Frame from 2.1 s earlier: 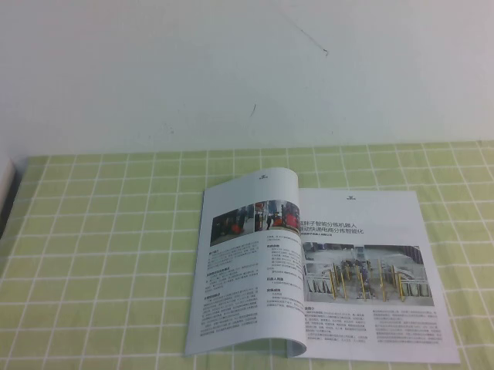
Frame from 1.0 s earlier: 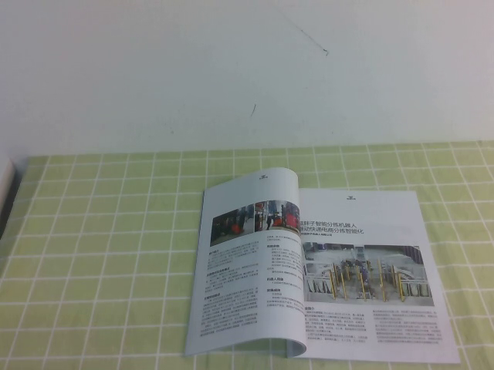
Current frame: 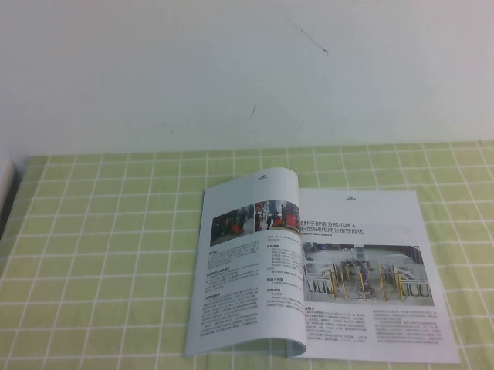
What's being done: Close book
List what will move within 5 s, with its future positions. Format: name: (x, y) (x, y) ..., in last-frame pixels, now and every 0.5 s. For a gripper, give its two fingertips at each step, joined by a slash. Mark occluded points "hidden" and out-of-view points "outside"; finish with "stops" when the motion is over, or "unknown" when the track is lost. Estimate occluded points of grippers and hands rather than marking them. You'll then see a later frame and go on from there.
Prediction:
robot's left gripper: outside outside outside outside outside outside (113, 215)/(113, 215) (169, 236)/(169, 236) (210, 267)/(210, 267) (296, 266)/(296, 266) (280, 221)/(280, 221)
robot's right gripper: outside outside outside outside outside outside (470, 235)/(470, 235) (413, 277)/(413, 277) (412, 282)/(412, 282) (407, 280)/(407, 280) (427, 247)/(427, 247)

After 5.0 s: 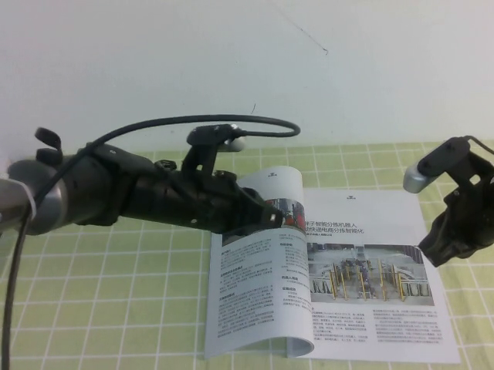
magazine: (326, 271) (341, 274) (356, 276) (364, 276) (368, 274) (371, 276) stops
robot's left gripper: (280, 221)/(280, 221) (221, 250)/(221, 250) (271, 270)/(271, 270) (332, 245)/(332, 245) (405, 220)/(405, 220) (320, 129)/(320, 129) (85, 37)/(85, 37) (9, 242)/(9, 242) (1, 295)/(1, 295) (49, 341)/(49, 341) outside
robot's right gripper: (427, 247)/(427, 247) (419, 291)/(419, 291) (419, 293)/(419, 293) (418, 292)/(418, 292) (420, 292)/(420, 292) outside outside outside outside stops

